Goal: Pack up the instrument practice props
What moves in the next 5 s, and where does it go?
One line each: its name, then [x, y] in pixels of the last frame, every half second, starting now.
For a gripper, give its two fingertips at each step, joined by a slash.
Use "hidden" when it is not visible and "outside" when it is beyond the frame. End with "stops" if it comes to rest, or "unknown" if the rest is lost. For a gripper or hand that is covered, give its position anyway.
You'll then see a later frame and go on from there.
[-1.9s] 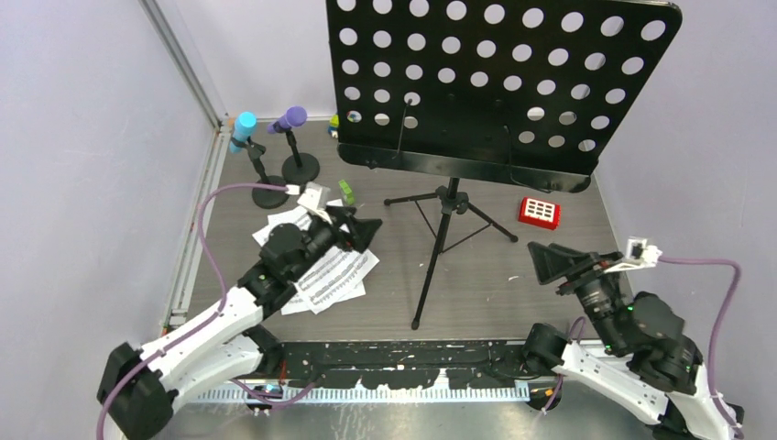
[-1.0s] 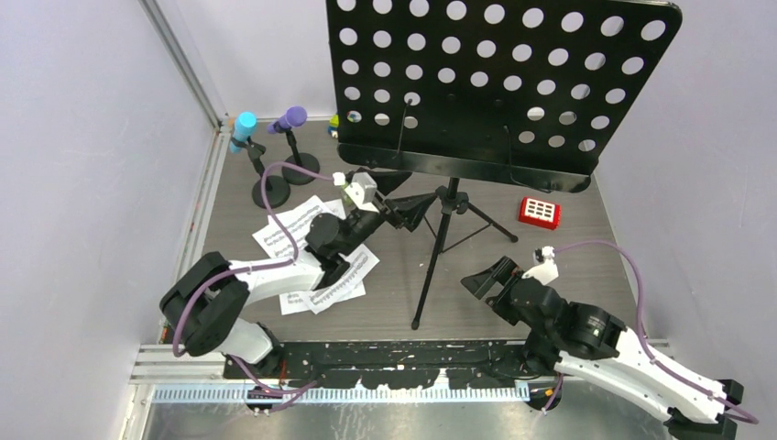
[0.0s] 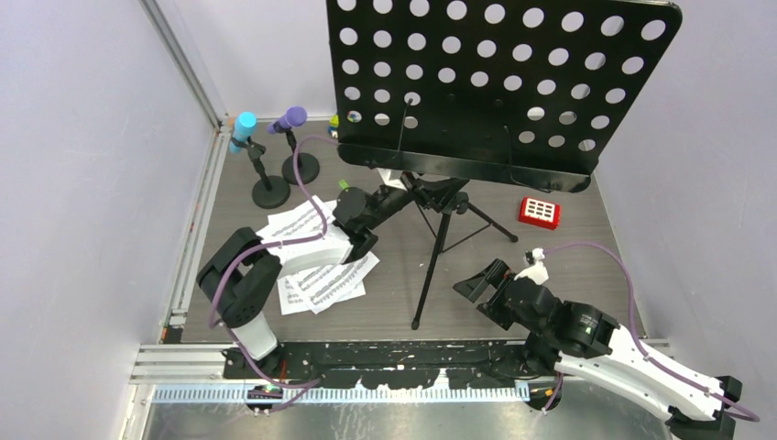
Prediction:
robot's left gripper: [453, 155]/[468, 176] [473, 170]/[476, 176] [475, 172]/[477, 177] stops
robot's right gripper: [455, 288]/[478, 307] [458, 271]/[475, 291] [453, 229]/[478, 241] [464, 217]/[476, 234] [463, 201]/[465, 215] [465, 208]/[466, 222] [461, 207]/[462, 217] [460, 208]/[461, 215] [457, 210]/[463, 211] [459, 212]/[466, 207] [460, 214]/[468, 206]

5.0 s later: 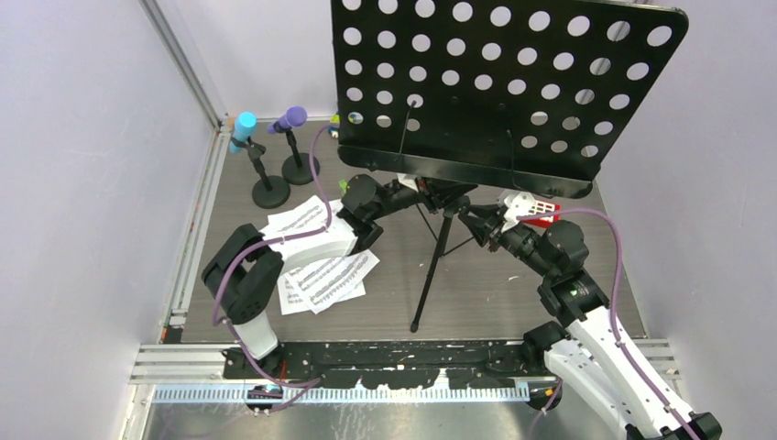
black perforated music stand: [489, 122] [490, 119] [488, 116] [478, 116] [474, 117] [473, 117] [470, 116] stops
robot's left gripper: [476, 177]/[478, 183] [475, 175]/[477, 180] [475, 173]/[477, 179] [465, 173]/[467, 179] [462, 174]/[464, 179] stops
robot's right gripper: [460, 214]/[467, 207] [462, 214]/[468, 204] [460, 213]/[463, 203] [447, 241]/[458, 204] [454, 243]/[484, 217] [481, 214]/[485, 240] [462, 202]/[455, 225] [456, 203]/[452, 216] [450, 204]/[447, 213] [446, 202]/[447, 210] [442, 205]/[449, 204]

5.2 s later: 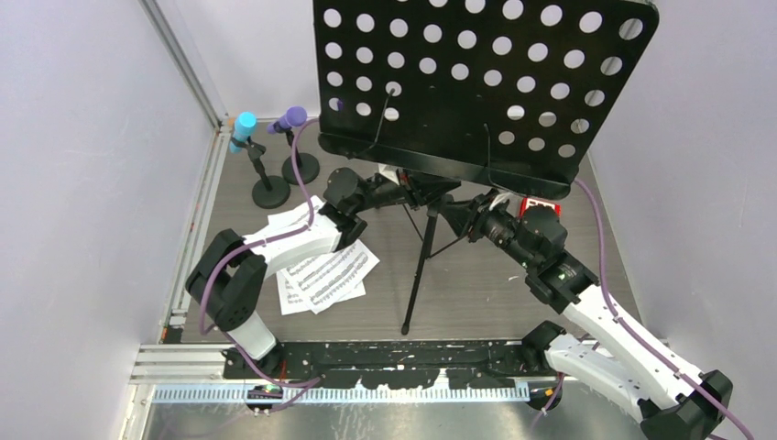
robot's right gripper: [440, 209]/[449, 204] [441, 222]/[448, 210] [443, 220]/[447, 208] [447, 220]/[447, 210] [453, 243]/[458, 208] [466, 235]/[501, 220] [469, 211]/[477, 233] [463, 204]/[454, 226] [455, 203]/[449, 220] [452, 210]/[451, 215] [451, 208]/[454, 211]

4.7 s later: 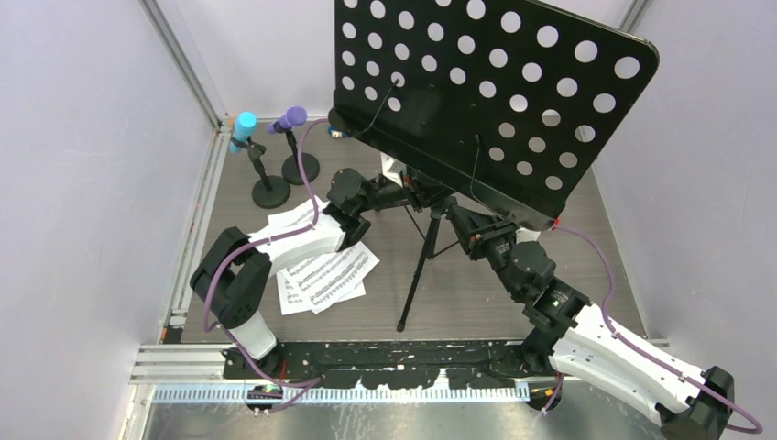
black perforated music stand: [476, 123] [476, 123] [476, 123] [476, 123] [475, 123] [476, 127] [463, 126] [461, 125] [459, 124] stops
robot's left gripper: [462, 177]/[463, 183] [462, 177]/[464, 182] [462, 177]/[463, 183] [461, 177]/[463, 183] [461, 177]/[463, 183] [460, 180]/[462, 186] [451, 174]/[458, 191] [453, 164]/[459, 183] stops
robot's right gripper: [452, 209]/[451, 215] [451, 204]/[461, 207] [451, 231]/[480, 218] [418, 256]/[438, 240] [412, 252]/[416, 248] [417, 248]/[420, 244] stops

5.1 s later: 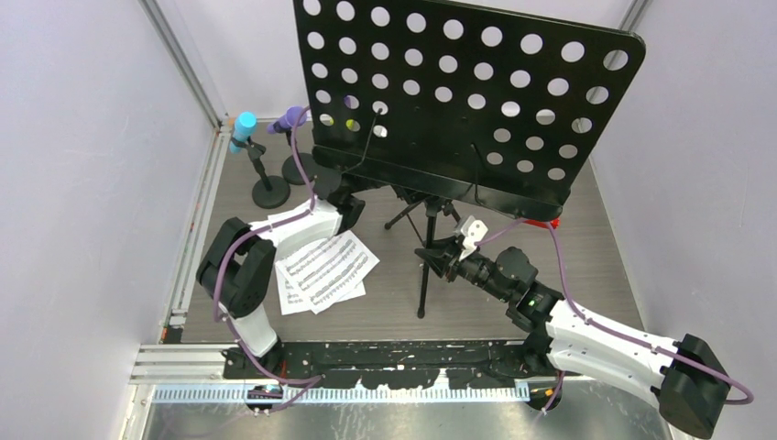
robot's right gripper: [418, 248]/[422, 242] [419, 248]/[423, 242] [419, 248]/[424, 243] [420, 248]/[424, 242] [430, 231]/[435, 224] [437, 236]/[460, 213] [435, 227]/[469, 209] [417, 208]/[452, 193] [425, 198]/[443, 191] [419, 196]/[449, 183] [420, 188]/[440, 180]

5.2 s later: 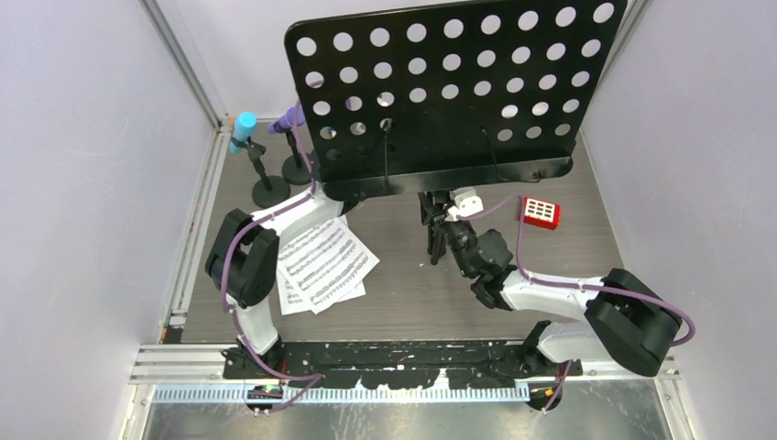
black perforated music stand: [449, 115] [479, 113] [506, 112] [520, 112] [525, 113] [536, 120] [540, 111] [559, 105] [564, 121] [540, 143] [526, 154]
robot's left gripper: [454, 158]/[452, 166] [457, 140]/[451, 170] [441, 166]/[439, 187] [436, 226]/[434, 253] [459, 249]/[468, 278] [454, 237]/[470, 258] [473, 248]/[480, 260] [468, 250]/[475, 261] [464, 245]/[473, 254] [454, 258]/[463, 266] [443, 263]/[452, 269]
robot's right gripper: [421, 188]/[442, 180] [439, 191]/[460, 187] [453, 195]/[474, 192] [459, 193]/[480, 193] [463, 194]/[484, 193] [462, 197]/[482, 197] [468, 197]/[488, 199] [477, 192]/[495, 198] [485, 192]/[500, 202] [474, 210]/[488, 220] [463, 217]/[475, 228]

